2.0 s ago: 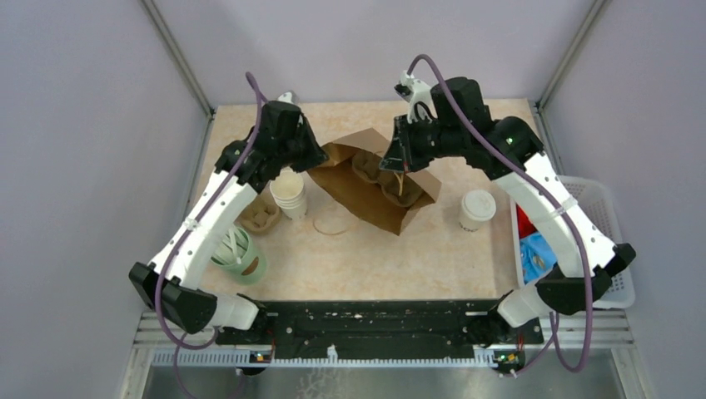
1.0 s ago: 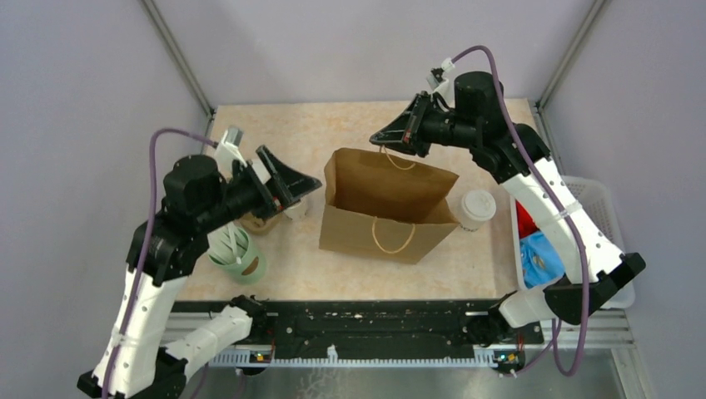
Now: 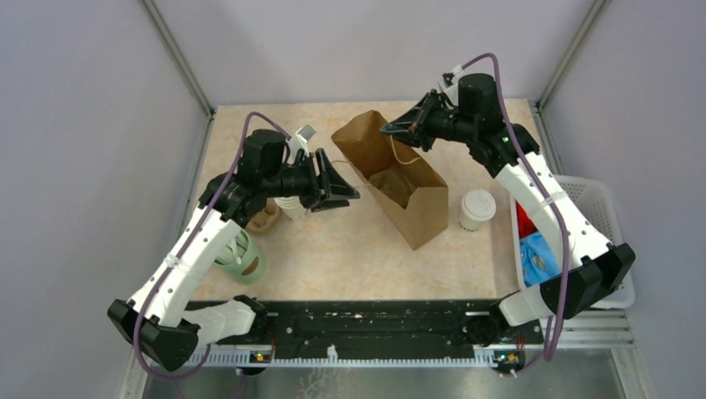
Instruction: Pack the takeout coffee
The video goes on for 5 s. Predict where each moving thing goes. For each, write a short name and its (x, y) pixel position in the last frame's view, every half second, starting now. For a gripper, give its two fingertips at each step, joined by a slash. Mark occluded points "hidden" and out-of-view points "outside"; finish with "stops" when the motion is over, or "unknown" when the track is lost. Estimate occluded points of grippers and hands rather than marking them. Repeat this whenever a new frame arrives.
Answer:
brown pulp cup carrier: (396, 192) (399, 191) (400, 191) hidden hidden (398, 191) (390, 192) (384, 199) (382, 199) (382, 199) (388, 199)
robot's left gripper: (348, 201)/(358, 194) (348, 188)/(348, 188) (352, 182)/(352, 182) (354, 181)/(354, 181) (354, 181)/(354, 181) (347, 189)/(347, 189) (337, 182)/(337, 182) (338, 200)/(338, 200) (349, 195)/(349, 195) stops
robot's right gripper: (381, 129)/(381, 130) (392, 130)/(392, 130) (402, 127)/(412, 133) (379, 161)/(403, 140) (395, 146)/(396, 145) (405, 135)/(405, 135) (420, 118)/(420, 118) (419, 138)/(419, 138) (414, 160)/(414, 161) (409, 158)/(411, 160) (426, 148)/(438, 153)

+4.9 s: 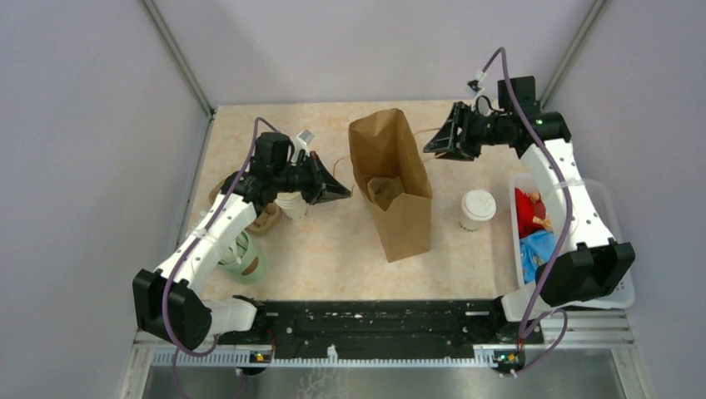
robot's left gripper: (350, 193)/(350, 193) (349, 194)/(349, 194) (350, 191)/(350, 191) (353, 194)/(353, 194) (354, 193)/(354, 193) (354, 193)/(354, 193) (354, 193)/(354, 193) (354, 193)/(354, 193) (354, 195)/(354, 195) (353, 194)/(353, 194) (341, 191)/(358, 179)
robot's right gripper: (424, 150)/(434, 155) (437, 138)/(456, 143) (482, 157)/(520, 165) (467, 194)/(501, 201) (466, 198)/(499, 204) (466, 200)/(498, 205) (462, 202)/(494, 205) (464, 203)/(494, 206) (466, 204)/(493, 205) (467, 204)/(493, 206) (468, 198)/(494, 200)

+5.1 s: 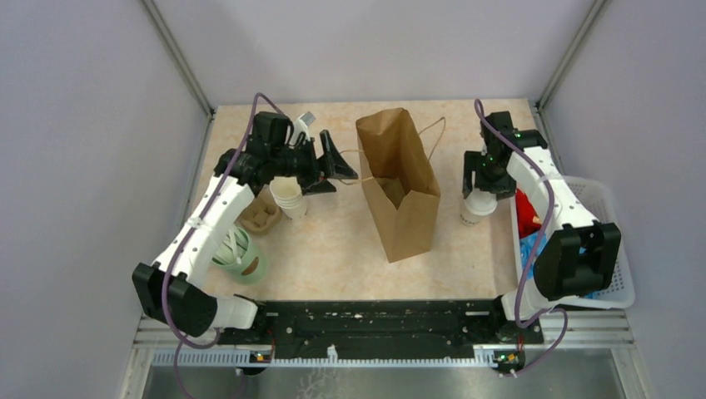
brown paper bag: (398, 184) (398, 184) (398, 184) (398, 180) (398, 173) (398, 167) (393, 155) (404, 166) (403, 166) (399, 166) (399, 181)
white lidded coffee cup: (479, 203) (480, 160) (470, 165) (472, 152) (477, 133) (480, 113) (439, 105) (414, 139) (409, 171) hidden (396, 174)
robot's left gripper: (336, 188)/(356, 175) (326, 101)/(353, 103) (367, 108)/(380, 111) (382, 110)/(387, 113) (387, 112)/(387, 112) (385, 97)/(385, 97) (379, 83)/(379, 83) (389, 104)/(389, 104) (397, 105)/(397, 105) (386, 120)/(386, 120) (388, 117)/(388, 117)
robot's right gripper: (468, 196)/(495, 198) (474, 150)/(503, 154) (468, 158)/(495, 163) (467, 160)/(495, 165) (473, 145)/(502, 149) (486, 112)/(515, 114) (462, 88)/(482, 86) (423, 141)/(448, 134) (408, 176)/(436, 163) (395, 192)/(422, 178) (389, 182)/(417, 169)

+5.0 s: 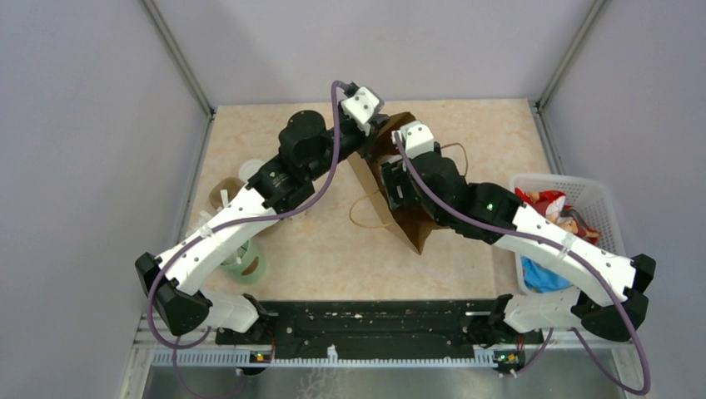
brown paper bag: (399, 182) (397, 184) (395, 186) (400, 186) (405, 192) (403, 192) (399, 192) (398, 191) (397, 187) (402, 190) (409, 193)
robot's left gripper: (389, 117)/(389, 117) (389, 118)/(389, 118) (387, 124)/(387, 124) (398, 120)/(398, 120) (399, 132)/(399, 132) (395, 131)/(395, 131) (393, 133)/(393, 133) (389, 138)/(389, 138) (383, 138)/(383, 138) (391, 138)/(391, 138) (404, 140)/(404, 140)
robot's right gripper: (388, 182)/(416, 170) (389, 194)/(416, 181) (388, 197)/(415, 186) (381, 199)/(407, 188) (383, 201)/(409, 192) (387, 207)/(412, 197) (384, 209)/(409, 199) (380, 210)/(405, 200) (380, 207)/(404, 196) (386, 210)/(410, 198) (396, 210)/(420, 198)

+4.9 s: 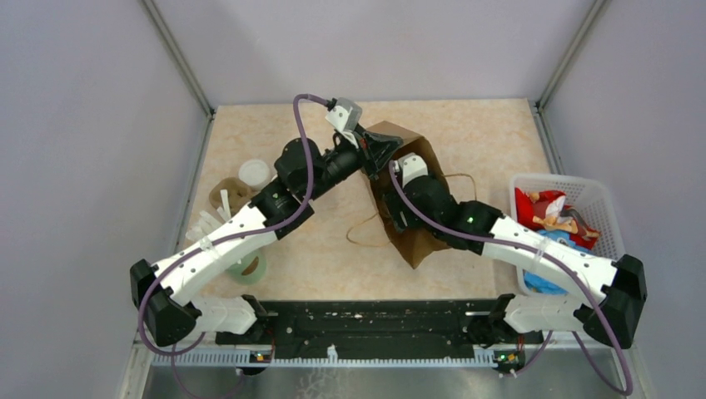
robot's left gripper: (402, 140)/(402, 140) (404, 144)/(404, 144) (394, 148)/(394, 148) (391, 147)/(391, 147) (384, 146)/(384, 146) (380, 149)/(380, 149) (387, 152)/(387, 152) (389, 155)/(389, 155) (362, 160)/(362, 160) (352, 153)/(372, 153) (358, 158)/(367, 159)
robot's right gripper: (395, 212)/(419, 200) (398, 208)/(423, 198) (406, 208)/(432, 199) (411, 205)/(437, 195) (395, 203)/(421, 194) (395, 205)/(420, 195) (404, 203)/(429, 192) (414, 201)/(439, 190) (403, 201)/(428, 189) (396, 204)/(420, 192) (395, 204)/(419, 192)

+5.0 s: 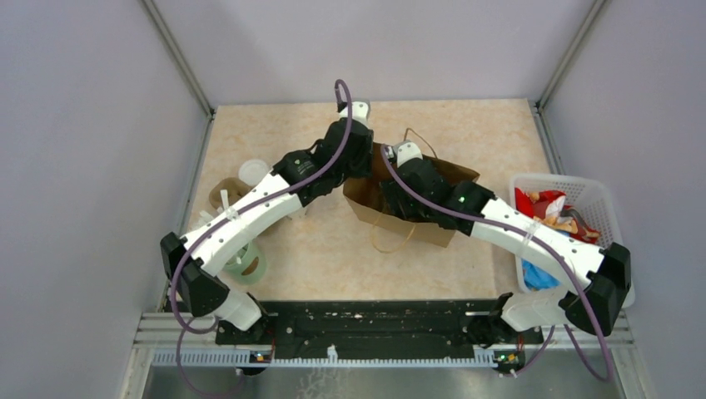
brown paper bag: (410, 195) (407, 190) (406, 181) (414, 177) (415, 178) (414, 181) (414, 183) (413, 186) (413, 190) (414, 188) (415, 184)
robot's left gripper: (357, 158)/(368, 160) (368, 148)/(368, 148) (379, 127)/(379, 127) (378, 136)/(378, 136) (376, 142)/(376, 142) (374, 147)/(374, 147) (373, 151)/(373, 151) (371, 145)/(371, 145) (375, 145)/(375, 145) (377, 149)/(377, 149) (377, 154)/(377, 154)
robot's right gripper: (395, 204)/(419, 192) (397, 203)/(421, 190) (396, 193)/(421, 180) (400, 182)/(426, 170) (394, 181)/(419, 168) (391, 181)/(414, 167) (390, 190)/(410, 174) (397, 205)/(412, 183) (400, 197)/(415, 175) (405, 188)/(421, 168) (398, 187)/(414, 167)

